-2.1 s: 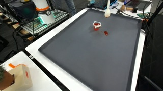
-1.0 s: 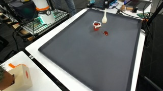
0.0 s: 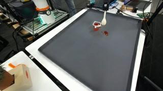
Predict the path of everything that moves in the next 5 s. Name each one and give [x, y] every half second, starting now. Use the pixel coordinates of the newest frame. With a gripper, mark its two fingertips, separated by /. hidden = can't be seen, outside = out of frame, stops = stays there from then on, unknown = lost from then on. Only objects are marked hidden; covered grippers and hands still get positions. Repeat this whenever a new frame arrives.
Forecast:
white plastic spoon: [104, 18] [107, 16] [111, 14] [112, 11] [112, 10] [111, 10] [111, 10] [111, 11] [112, 15] [109, 18] [105, 18]
gripper: [106, 10]/[106, 11] [108, 9]/[108, 9] [112, 5]/[112, 6] [113, 2]/[114, 2] [113, 0]/[113, 0] [112, 1]/[112, 1] [112, 2]/[112, 1] [111, 3]/[112, 2] [112, 9]/[112, 8] [109, 15]/[110, 14] [105, 15]/[105, 13]

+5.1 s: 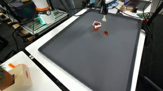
white plastic spoon: [104, 18] [102, 18] [103, 18] [104, 18] [105, 15] [104, 12] [104, 10] [104, 9] [102, 10] [98, 15] [97, 18]
gripper: [104, 15]/[104, 14] [102, 15]/[103, 14] [102, 16]/[103, 15] [104, 15]/[104, 13] [105, 10]/[105, 9] [105, 4]/[106, 3] [105, 1]/[106, 1] [105, 0]/outside [104, 3]/[104, 2] [98, 10]/[99, 9] [98, 13]/[98, 12]

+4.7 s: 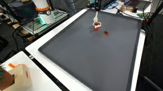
white plastic spoon: [96, 16] [97, 19] [97, 22] [98, 22] [98, 23] [98, 23] [97, 23] [97, 24] stops
gripper: [97, 11]/[98, 10] [98, 14]/[98, 14] [98, 18]/[98, 17] [98, 18]/[98, 17] [98, 20]/[98, 18] [98, 21]/[98, 20] [97, 21]/[97, 20] [96, 22]/[96, 21] [96, 22]/[96, 21] stops

